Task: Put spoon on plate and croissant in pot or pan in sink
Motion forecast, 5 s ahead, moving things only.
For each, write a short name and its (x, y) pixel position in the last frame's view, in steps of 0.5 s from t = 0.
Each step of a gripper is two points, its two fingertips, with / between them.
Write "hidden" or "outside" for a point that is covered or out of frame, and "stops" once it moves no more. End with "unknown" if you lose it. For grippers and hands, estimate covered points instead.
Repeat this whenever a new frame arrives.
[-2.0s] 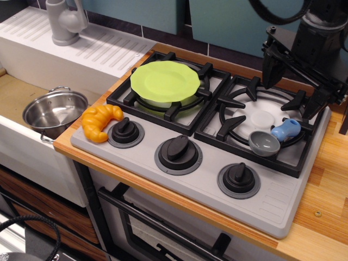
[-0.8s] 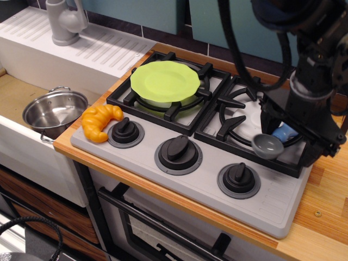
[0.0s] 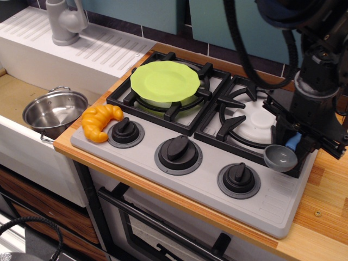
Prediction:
grey spoon with blue handle: (287, 149) (274, 123) (242, 95) (209, 78) (184, 66) (171, 63) (162, 74) (164, 78) stops
black robot gripper: (281, 145)/(299, 158) (269, 120)/(285, 134) (239, 93)/(253, 105) (206, 76)/(218, 88) (181, 65)/(192, 77) (168, 62)/(178, 73) (158, 68)/(168, 80) (164, 70)/(182, 90) (166, 46)/(186, 66) (171, 45)/(191, 65) (161, 40)/(182, 63)

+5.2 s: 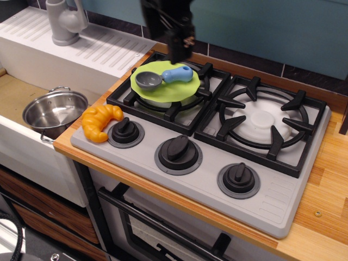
orange toy croissant: (99, 122) (99, 122) (99, 122) (99, 122) (99, 122) (99, 122) (98, 121) (94, 118) (90, 116) (69, 99) (49, 81)
black robot gripper: (155, 38)/(177, 62) (116, 26)/(141, 53) (83, 51)/(110, 74) (59, 73)/(89, 94) (71, 85)/(101, 105) (79, 97)/(110, 117) (78, 107)/(107, 126) (78, 108)/(102, 125) (77, 108)/(96, 123) (58, 92)/(75, 106) (39, 76)/(54, 89)

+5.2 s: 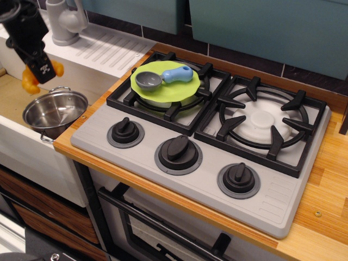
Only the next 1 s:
orange toy croissant: (40, 74) (54, 97) (63, 110)
black robot gripper: (31, 70)/(46, 83) (31, 78)/(47, 92) (30, 83)/(47, 98)

